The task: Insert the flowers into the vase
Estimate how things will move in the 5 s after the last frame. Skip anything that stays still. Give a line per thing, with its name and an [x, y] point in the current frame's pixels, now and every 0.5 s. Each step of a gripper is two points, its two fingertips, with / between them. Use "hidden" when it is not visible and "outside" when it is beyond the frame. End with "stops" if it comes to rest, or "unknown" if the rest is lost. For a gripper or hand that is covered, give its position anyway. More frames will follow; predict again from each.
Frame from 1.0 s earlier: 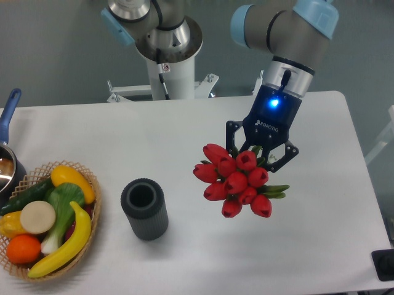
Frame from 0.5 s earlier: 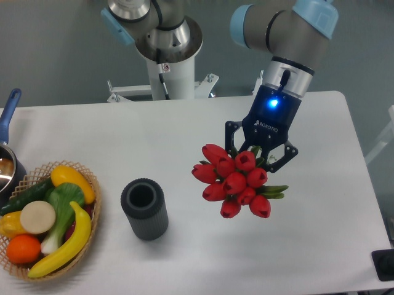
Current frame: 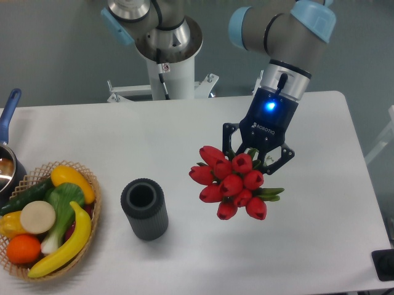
red tulip bouquet: [233, 183] [223, 182] [167, 161] [123, 145] [108, 139] [109, 137] [113, 142] [118, 150] [125, 161] [132, 169] [135, 176]
gripper: [248, 189]/[230, 181] [246, 189]/[228, 181] [191, 186]/[175, 173] [126, 176]/[114, 159] [110, 165]/[100, 147] [113, 167]/[102, 149] [117, 172]/[107, 154] [121, 176]/[111, 159] [127, 186]/[117, 169] [135, 190]/[126, 175] [139, 197]/[130, 182]

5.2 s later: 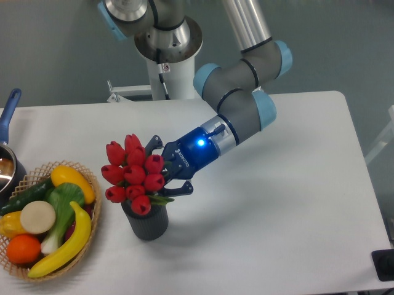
red tulip bouquet: [136, 179] [134, 183] [137, 186] [141, 185] [146, 185] [151, 184] [155, 183] [154, 184] [151, 187] [148, 192] [146, 197]
gripper: [139, 197]/[130, 182] [139, 201]/[130, 186] [140, 203]/[131, 188] [144, 203]/[134, 188] [154, 207]/[135, 178] [162, 207]/[138, 173] [167, 203]/[142, 170] [166, 205]/[141, 173] [166, 207]/[141, 175] [170, 205]/[144, 174] [213, 185]/[183, 163]

